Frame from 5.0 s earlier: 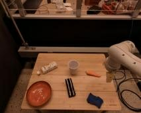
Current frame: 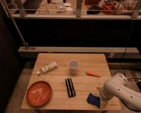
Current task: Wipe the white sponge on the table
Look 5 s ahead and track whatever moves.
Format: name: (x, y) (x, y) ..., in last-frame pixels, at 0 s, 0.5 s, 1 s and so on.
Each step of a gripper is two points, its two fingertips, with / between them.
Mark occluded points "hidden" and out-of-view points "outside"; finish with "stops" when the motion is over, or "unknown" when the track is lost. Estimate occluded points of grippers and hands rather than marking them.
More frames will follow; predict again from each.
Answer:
robot's right gripper: (103, 107)/(99, 90) (101, 108)/(96, 91) (100, 108)/(95, 90) (98, 107)/(94, 90) (94, 99)/(92, 92) (89, 94)/(89, 92) (89, 95)/(88, 90) (92, 99)/(91, 85) (95, 103)/(93, 87) (98, 105)/(95, 89) (97, 101)/(96, 94)

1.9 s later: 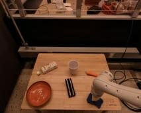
blue sponge: (95, 100) (95, 100) (95, 100) (95, 100) (95, 100) (95, 100) (95, 100) (95, 100) (96, 96) (97, 92) (96, 89)
robot's right gripper: (95, 101)/(93, 92) (90, 94)/(90, 93) (88, 94)/(88, 91) (91, 98)/(90, 85) (95, 102)/(93, 86) (98, 105)/(95, 89) (98, 102)/(96, 94) (97, 98)/(97, 97) (98, 95)/(98, 94) (99, 89)/(99, 88) (98, 89)/(97, 88)

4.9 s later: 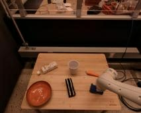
blue sponge: (97, 89) (93, 89) (91, 89) (91, 90) (93, 98) (98, 102) (100, 94) (96, 88) (93, 87) stops
robot's right gripper: (98, 89)/(98, 88) (95, 89)/(95, 88) (91, 89)/(91, 88) (92, 89)/(91, 88) (93, 98)/(93, 97) (100, 101)/(100, 100) (103, 93)/(103, 92) (98, 86)/(98, 85) (89, 87)/(89, 86) stops

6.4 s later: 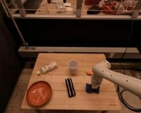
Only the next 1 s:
blue sponge: (93, 89) (94, 89) (96, 95)
robot's right gripper: (94, 88)/(93, 87) (95, 87)/(95, 87) (97, 93)/(97, 92)

